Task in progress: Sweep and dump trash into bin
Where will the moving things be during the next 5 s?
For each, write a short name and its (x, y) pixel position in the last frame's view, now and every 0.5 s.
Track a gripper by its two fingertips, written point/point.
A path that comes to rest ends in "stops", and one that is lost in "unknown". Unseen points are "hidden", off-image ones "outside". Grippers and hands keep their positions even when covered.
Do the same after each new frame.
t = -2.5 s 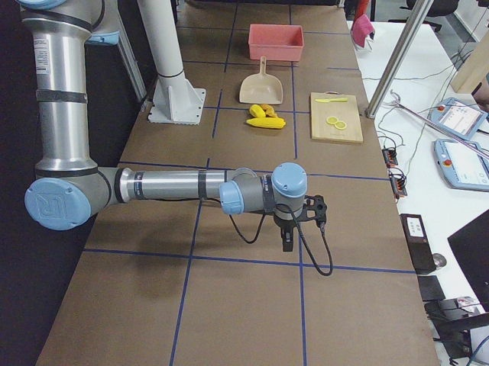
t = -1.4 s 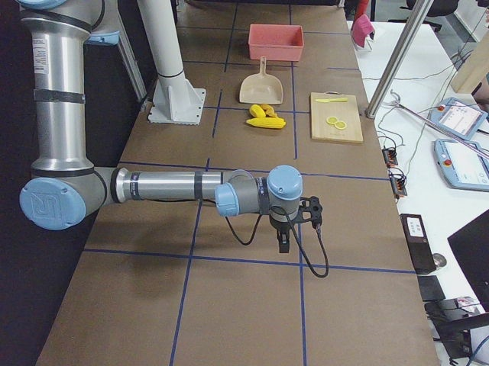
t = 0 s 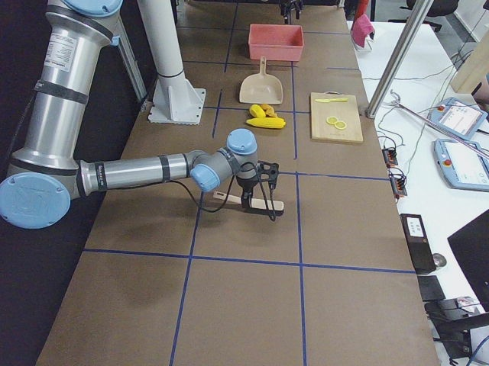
beige hand brush with black bristles: (255, 204) (255, 204) (255, 204) (256, 202) (258, 196) (260, 181) (263, 164) (266, 147) (265, 140) (263, 136) (262, 133)
robot's left gripper: (298, 22)/(288, 26) (297, 35)/(285, 38) (295, 42)/(282, 44) (293, 52)/(279, 54) (281, 65)/(266, 66) (276, 69)/(261, 68) (274, 70)/(259, 69) (273, 72)/(258, 71) (268, 76)/(255, 75) (264, 78)/(257, 77) (262, 78)/(257, 78)
robot's right gripper: (254, 186)/(250, 206) (245, 184)/(241, 204) (236, 186)/(233, 205) (231, 191)/(228, 208) (230, 193)/(229, 198) (237, 168)/(237, 173) (241, 150)/(241, 155) (242, 142)/(242, 147) (239, 137)/(240, 142) (238, 134)/(239, 138) (237, 130)/(237, 135)

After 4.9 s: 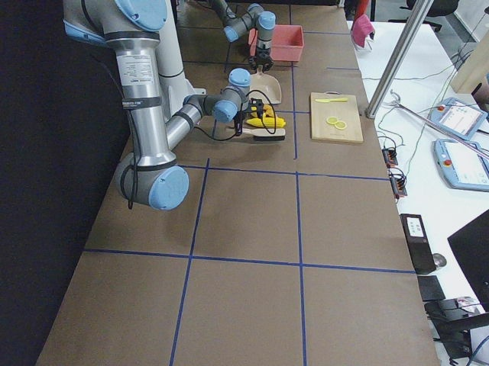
beige hand brush with black bristles: (262, 133) (261, 133) (261, 131) (261, 129) (261, 124) (261, 116) (262, 111) (263, 106) (263, 103) (264, 100) (265, 114)
beige dustpan: (261, 86) (262, 88) (264, 90) (265, 92) (265, 93) (266, 96) (266, 97) (266, 99) (266, 99) (265, 99) (273, 86)
yellow corn cob: (266, 123) (266, 123) (266, 123) (266, 122) (267, 118) (267, 112) (266, 107) (266, 103) (265, 103) (265, 104) (272, 91)
yellow lemon-shaped toy food: (257, 111) (257, 111) (257, 111) (256, 111) (255, 110) (254, 106) (255, 102) (256, 98) (256, 97) (255, 98) (261, 86)
tan ginger-shaped piece: (269, 111) (269, 111) (270, 112) (271, 113) (276, 113) (284, 109) (282, 102) (280, 95) (280, 93) (280, 92) (285, 78)
robot's left gripper: (262, 78)/(257, 78) (264, 80)/(258, 80) (265, 81)/(259, 81) (265, 83)/(260, 83) (265, 84)/(260, 84) (266, 86)/(260, 86) (266, 88)/(260, 88) stops
robot's right gripper: (237, 131)/(238, 135) (236, 128)/(236, 133) (236, 128)/(236, 132) (237, 126)/(236, 130) (239, 119)/(239, 123) (238, 111)/(238, 115) (239, 105)/(238, 109) (239, 99)/(239, 103) stops

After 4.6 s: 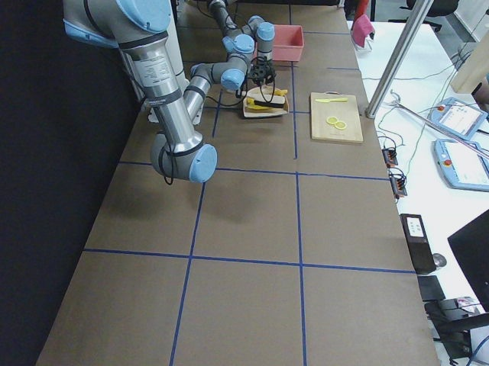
beige hand brush with black bristles: (264, 100) (266, 118) (267, 136) (266, 157) (264, 174) (264, 180) (263, 184) stops
beige dustpan: (265, 99) (275, 83) (284, 66) (293, 44) (299, 21) (298, 10) (297, 5) (297, 7) (298, 7) (295, 21) (289, 43)
yellow corn cob: (264, 104) (274, 87) (283, 69) (293, 46) (299, 22) (297, 11) (296, 8) (297, 14) hidden hidden hidden
yellow lemon-shaped toy food: (255, 98) (263, 82) (271, 66) (280, 44) (286, 21) (286, 9) (286, 5) (288, 14) (290, 34) hidden hidden
tan ginger-shaped piece: (280, 92) (287, 75) (294, 57) (301, 33) (306, 14) hidden hidden (300, 3) hidden hidden hidden
robot's left gripper: (266, 91)/(260, 91) (267, 89)/(261, 89) (274, 68)/(269, 69) (287, 40)/(282, 41) (290, 17)/(285, 18) outside/(288, 0) outside outside outside outside/(297, 1) (295, 30)/(290, 31)
robot's right gripper: (239, 93)/(238, 97) (241, 100)/(240, 105) (242, 123)/(240, 128) (240, 148)/(239, 153) (235, 168)/(235, 173) (234, 175)/(234, 180) stops

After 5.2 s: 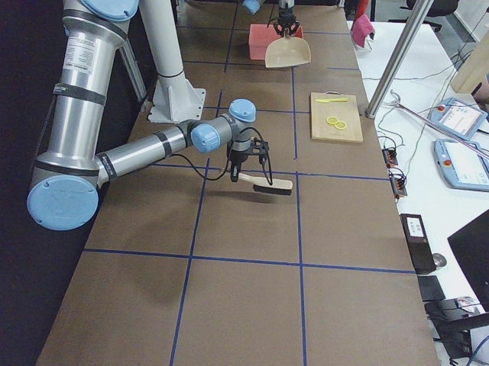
beige hand brush with black bristles: (264, 185) (264, 186) (264, 187) (265, 186) (265, 186) (265, 188) (264, 195) (263, 201) (260, 207) (258, 209) (256, 208)
beige dustpan: (287, 50) (280, 70) (274, 84) (271, 86) (268, 89) stops
robot's left gripper: (290, 42)/(285, 43) (283, 67)/(277, 67) (277, 74)/(271, 74) (271, 79)/(266, 78) (270, 80)/(265, 80) (272, 80)/(262, 79) (283, 59)/(267, 60) (299, 29)/(284, 33) (299, 10)/(285, 15) outside/(283, 2) outside
robot's right gripper: (235, 176)/(234, 181) (235, 177)/(234, 182) (235, 177)/(235, 182) (236, 177)/(235, 182) (236, 177)/(235, 182) (236, 177)/(235, 183) (234, 182)/(233, 187) (234, 190)/(233, 195) (231, 199)/(231, 204) (228, 202)/(228, 207) (227, 201)/(226, 209)

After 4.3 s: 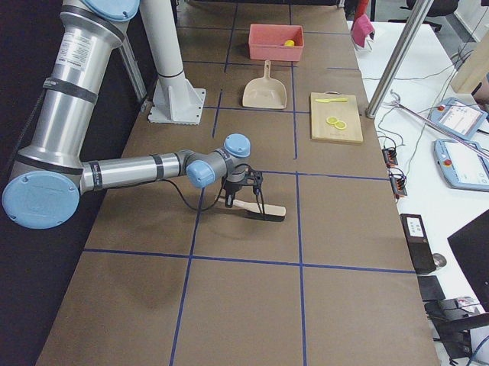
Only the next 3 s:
robot's left gripper: outside/(284, 5) outside outside stops
robot's right gripper: (229, 201)/(229, 206) (227, 201)/(226, 208) (227, 193)/(224, 210) (235, 189)/(229, 211) (232, 221)/(227, 247) (223, 247)/(220, 276) (225, 250)/(221, 279)

